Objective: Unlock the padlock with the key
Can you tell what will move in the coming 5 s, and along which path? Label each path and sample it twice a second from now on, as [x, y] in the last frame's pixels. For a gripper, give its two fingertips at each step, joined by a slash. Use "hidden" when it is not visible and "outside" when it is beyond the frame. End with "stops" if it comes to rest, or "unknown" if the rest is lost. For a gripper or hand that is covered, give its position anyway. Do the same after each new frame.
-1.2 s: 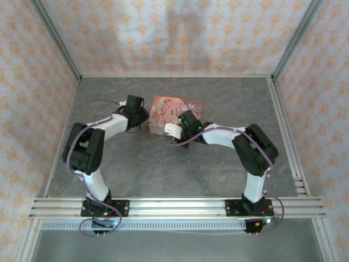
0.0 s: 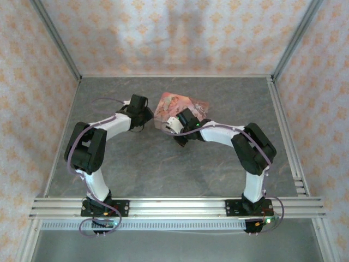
small key with blue tag: hidden hidden hidden hidden hidden [182, 132] [179, 131] [173, 132] [168, 143] [167, 146] [167, 146]
robot's left gripper: [144, 118]/[150, 114] [147, 120]/[152, 116] [148, 122]/[153, 118] [148, 122]/[153, 118] [148, 123]/[153, 119] [148, 123]/[153, 119] [149, 123]/[154, 120] [148, 122]/[153, 118] [137, 120]/[143, 116] [121, 124]/[138, 114] [102, 121]/[122, 117]
robot's right gripper: [177, 137]/[177, 137] [177, 138]/[181, 134] [179, 138]/[185, 135] [179, 138]/[186, 134] [183, 143]/[190, 140] [186, 140]/[193, 136] [184, 130]/[184, 130] [178, 134]/[178, 134] [164, 150]/[165, 148] [177, 128]/[194, 119] [235, 113]/[254, 120]

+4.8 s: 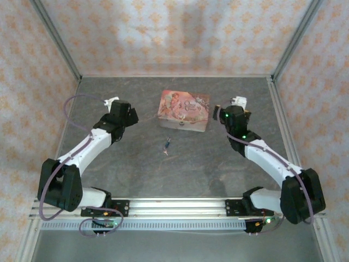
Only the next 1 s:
robot's left gripper: [111, 120]/[131, 114] [100, 124]/[119, 120] [101, 127]/[121, 124]
robot's right gripper: [220, 107]/[240, 111] [240, 114]/[259, 120] [240, 121]/[258, 126]

